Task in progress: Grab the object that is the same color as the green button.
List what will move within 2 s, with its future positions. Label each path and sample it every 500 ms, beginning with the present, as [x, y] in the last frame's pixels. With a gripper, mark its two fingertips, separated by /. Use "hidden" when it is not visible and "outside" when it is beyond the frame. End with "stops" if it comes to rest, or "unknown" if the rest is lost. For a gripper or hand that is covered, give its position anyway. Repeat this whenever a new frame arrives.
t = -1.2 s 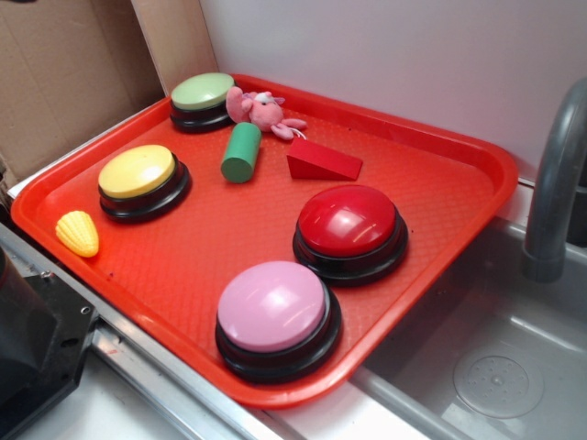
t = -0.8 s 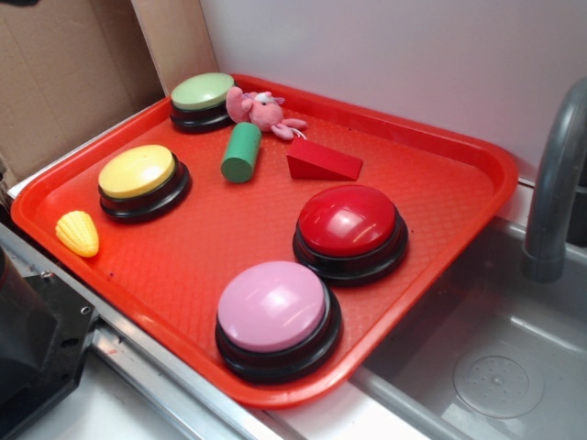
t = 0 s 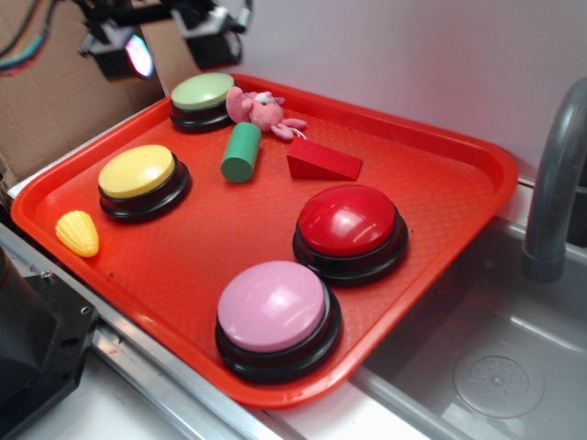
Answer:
green cylinder: [241, 152] [243, 152] [248, 153] [246, 154] [227, 122]
robot gripper: [138, 78]/[211, 68] [196, 129]/[267, 113] [218, 159]/[278, 143] [215, 162]/[268, 149] [202, 125]/[251, 119]

